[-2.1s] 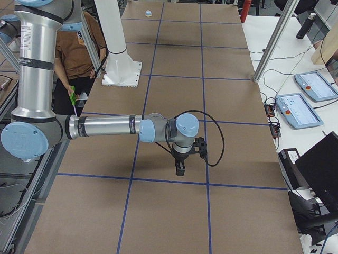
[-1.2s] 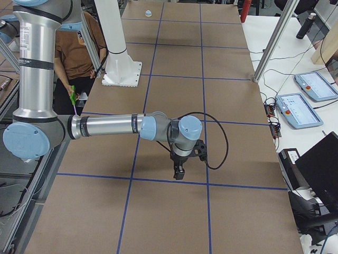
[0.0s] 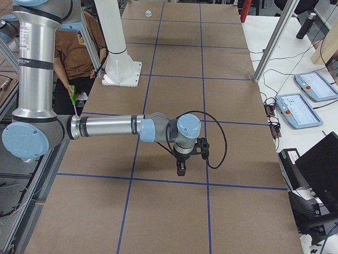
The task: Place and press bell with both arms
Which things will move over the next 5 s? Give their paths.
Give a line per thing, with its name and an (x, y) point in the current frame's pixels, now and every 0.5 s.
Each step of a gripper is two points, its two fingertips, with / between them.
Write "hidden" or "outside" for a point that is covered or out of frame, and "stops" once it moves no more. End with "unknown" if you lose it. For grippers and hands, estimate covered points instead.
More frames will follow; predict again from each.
robot's left gripper: outside/(180, 0) outside/(179, 2) (172, 4)/(170, 8) (163, 9)/(161, 13) (157, 10)/(154, 13) (154, 10)/(151, 14) (153, 11)/(149, 15) (151, 11)/(148, 15) stops
robot's right gripper: (178, 155)/(179, 172) (178, 154)/(180, 172) (178, 156)/(180, 174) (178, 155)/(180, 173) (179, 154)/(182, 171) (179, 151)/(181, 169) (178, 150)/(181, 168) stops

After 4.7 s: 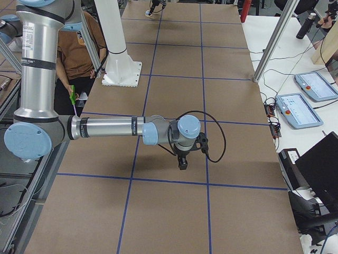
small blue and white bell: (148, 14) (148, 14) (148, 14) (148, 14) (148, 14) (152, 16) (158, 20) (171, 29) (184, 39) (183, 56) (180, 70)
robot's left gripper: (150, 12)/(148, 16) (150, 13)/(148, 17) (149, 13)/(147, 17) (148, 14)/(147, 17) (148, 14)/(146, 17) (151, 17)/(150, 19) (157, 20)/(156, 22) (172, 27)/(170, 30) (185, 37)/(184, 41) (187, 55)/(186, 60) (181, 69)/(181, 75)
robot's right gripper: (177, 149)/(180, 166) (177, 148)/(180, 165) (177, 148)/(180, 165) (176, 147)/(180, 164) (175, 144)/(178, 161) (175, 144)/(178, 161) (176, 143)/(179, 160) (177, 143)/(180, 160) stops

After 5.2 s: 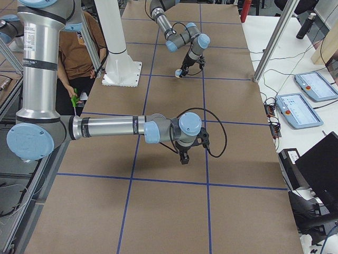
robot's left gripper: (180, 72)/(179, 77) (180, 72)/(179, 78) (179, 72)/(179, 78) (178, 73)/(178, 79) (182, 69)/(181, 78) (190, 58)/(190, 65) (193, 41)/(194, 47) (196, 36)/(195, 41) (196, 33)/(195, 38) stops
robot's right gripper: (178, 143)/(182, 160) (178, 144)/(181, 161) (178, 145)/(181, 162) (178, 145)/(181, 162) (179, 144)/(183, 161) (187, 133)/(192, 148) (198, 103)/(202, 116) (189, 80)/(190, 89) (180, 75)/(180, 75) (179, 72)/(179, 72) (176, 73)/(176, 73)

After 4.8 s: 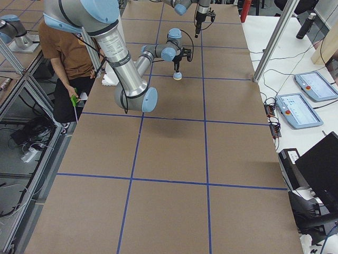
robot's left gripper: (195, 33)/(195, 38) (195, 33)/(195, 38) (195, 32)/(195, 38) (195, 30)/(194, 36) (195, 20)/(194, 25) (194, 6)/(191, 11) (194, 0)/(191, 5) outside/(191, 1) outside outside outside
robot's right gripper: (177, 72)/(177, 72) (176, 74)/(176, 74) (177, 71)/(177, 71) (184, 75)/(184, 75) (190, 97)/(190, 99) (193, 122)/(195, 136) (192, 144)/(194, 161) (191, 155)/(194, 174) (192, 155)/(196, 174) (191, 155)/(194, 174) (194, 153)/(197, 171)

